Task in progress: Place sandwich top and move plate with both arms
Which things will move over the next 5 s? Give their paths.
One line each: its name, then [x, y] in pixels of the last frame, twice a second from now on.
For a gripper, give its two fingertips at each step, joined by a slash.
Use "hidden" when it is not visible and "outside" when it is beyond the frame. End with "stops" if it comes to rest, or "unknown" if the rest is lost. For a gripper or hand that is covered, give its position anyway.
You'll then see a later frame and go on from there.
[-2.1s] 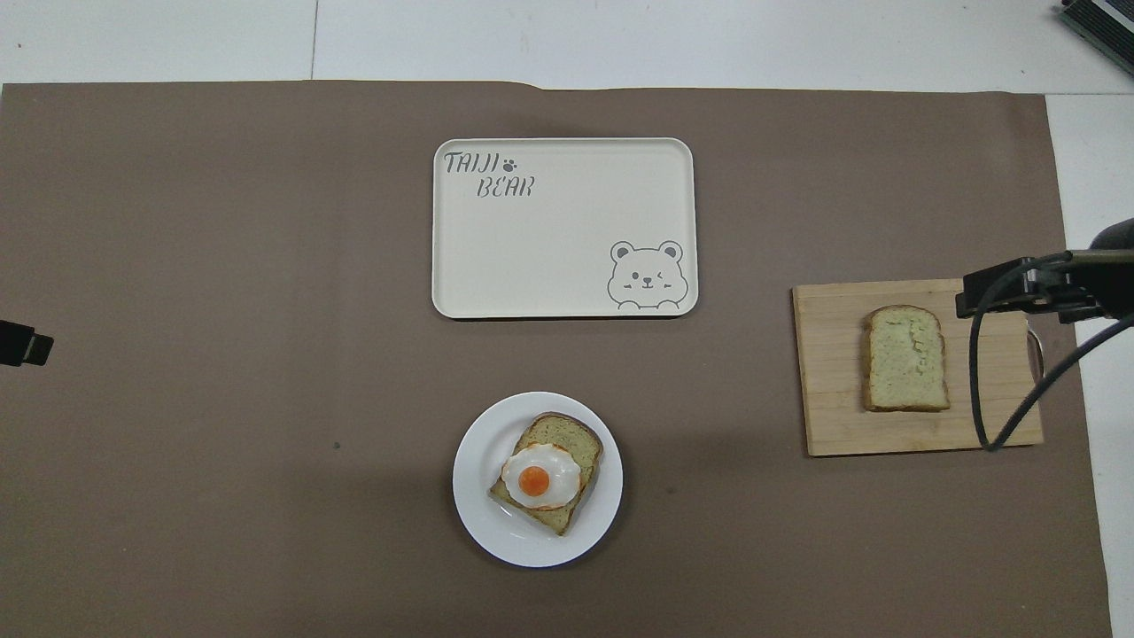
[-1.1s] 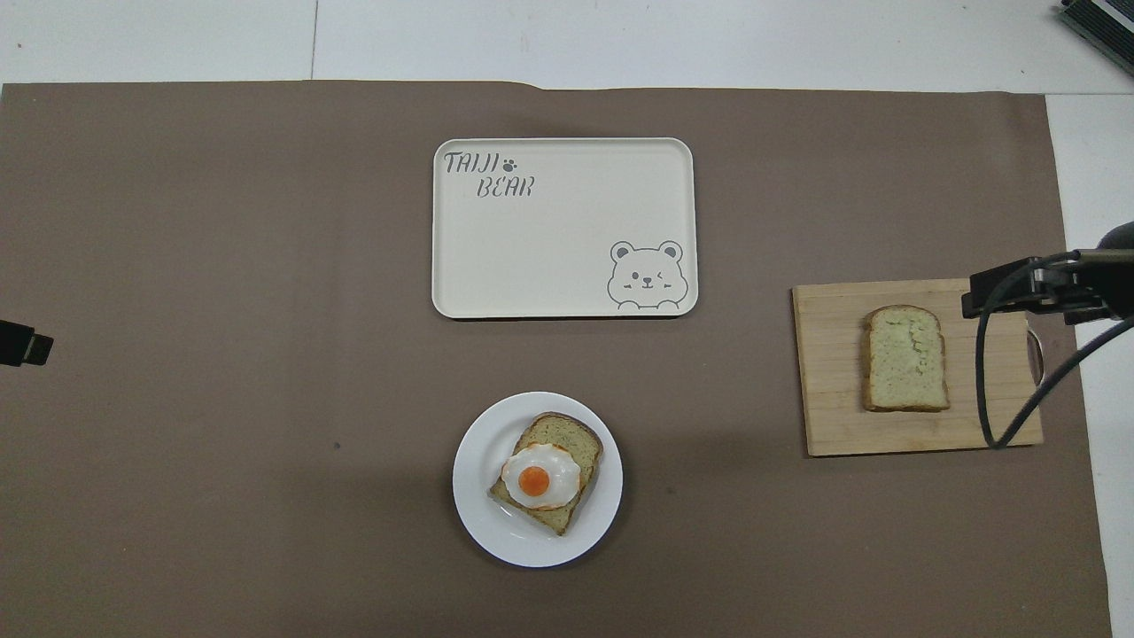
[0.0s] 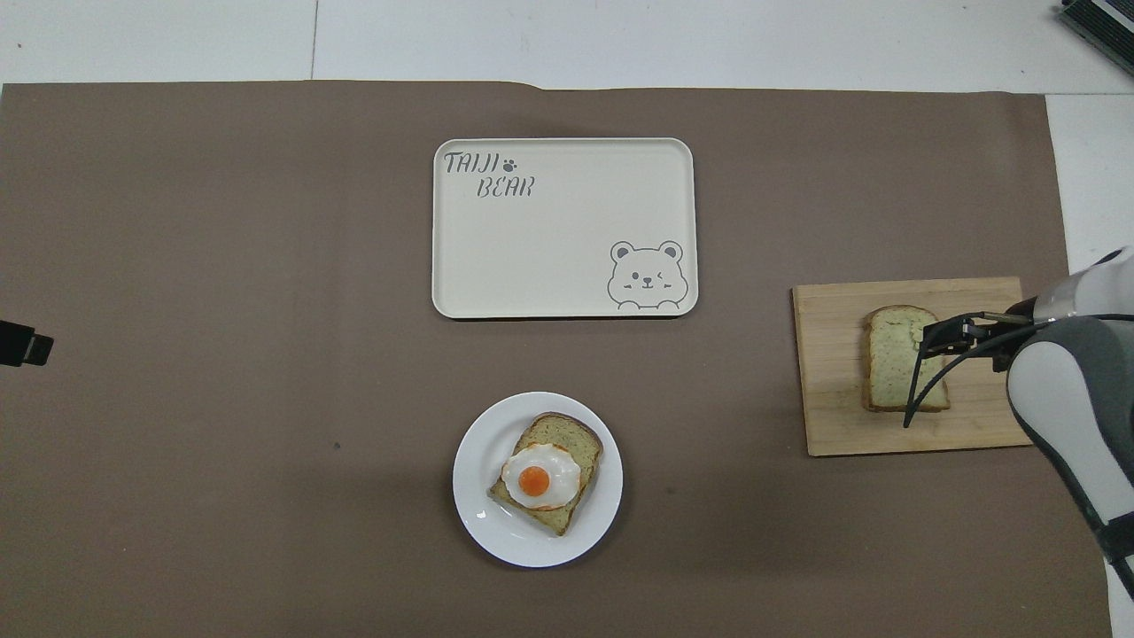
plain bread slice: [905, 358] [905, 358] [905, 358] [900, 354] [892, 345] [838, 351] [724, 376] [606, 401] [559, 428] [550, 453] [543, 459]
robot's left gripper: [28, 353]/outside [28, 353]/outside [28, 353]/outside [28, 353]/outside [28, 353]/outside [28, 353]/outside [28, 353]/outside [28, 353]/outside [28, 354]/outside [29, 354]/outside [52, 381]/outside
robot's right gripper: [994, 363]/[924, 350] [989, 349]/[925, 348] [951, 361]/[906, 358] [928, 359]/[922, 358] [930, 348]/[925, 347] [872, 349]/[868, 349] [768, 369]/[764, 369] [622, 399]/[617, 398] [582, 438]/[577, 436] [578, 468]/[573, 466] [578, 474]/[569, 468]

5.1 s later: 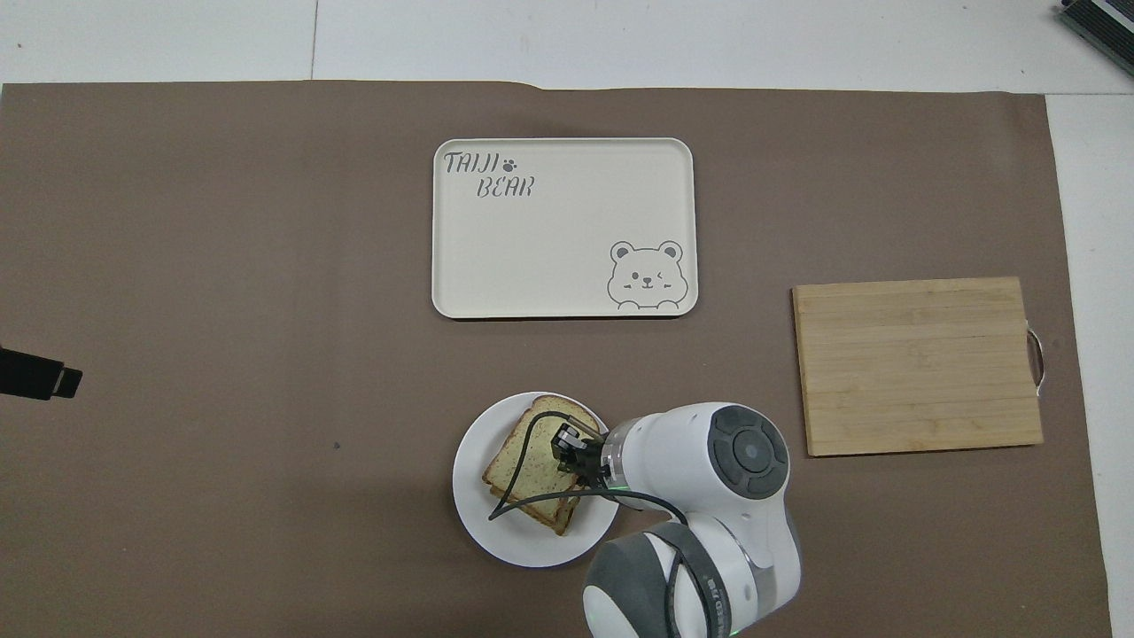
plain bread slice: [542, 459] [542, 459] [542, 459] [542, 459] [542, 459] [542, 459] [542, 459] [543, 459] [545, 455] [519, 410] [501, 296]
round white plate: [537, 478] [537, 478] [537, 478] [537, 478] [537, 478] [537, 478] [537, 478] [537, 478] [538, 475] [513, 431] [499, 324]
bread slice with fried egg: [546, 473] [546, 473] [546, 473] [546, 473] [546, 473] [546, 473] [546, 473] [546, 473] [547, 470] [523, 425] [509, 316]
robot's left gripper: [59, 386]/outside [101, 427]/[10, 402] [230, 432]/[166, 416] [348, 433]/[303, 424] [408, 443]/[379, 434] [459, 453]/[438, 447] [471, 471]/[454, 465] [478, 476]/[472, 474] [478, 474]/[476, 473] [447, 432]/[446, 431] [432, 329]/[431, 330]
robot's right gripper: [579, 476]/[565, 466] [615, 468]/[561, 421] [678, 405]/[622, 349] [803, 341]/[732, 302] [975, 304]/[888, 304] [1101, 328]/[1001, 328] stops

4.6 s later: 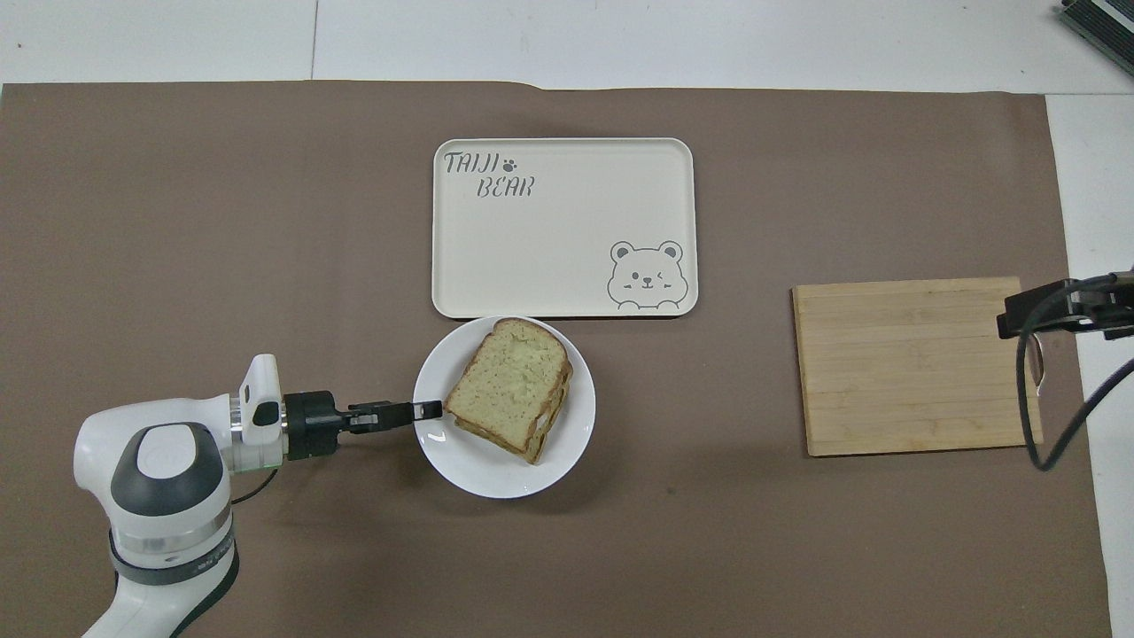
plain bread slice: [508, 385] [499, 261] [534, 215] [565, 181] [572, 188] stops
round white plate: [503, 406] [499, 291] [533, 244] [563, 209] [571, 216] stops
bread slice with fried egg: [514, 401] [508, 282] [540, 235] [568, 200] [575, 207] stops
robot's left gripper: [435, 401]/[433, 401] [432, 296]/[431, 297] [489, 238]/[487, 240] [509, 224]/[507, 226] [518, 222]/[502, 232] [476, 187]/[432, 206] [328, 197]/[268, 196] [124, 223]/[36, 208] [38, 256]/outside [3, 298]/outside [40, 309]/outside

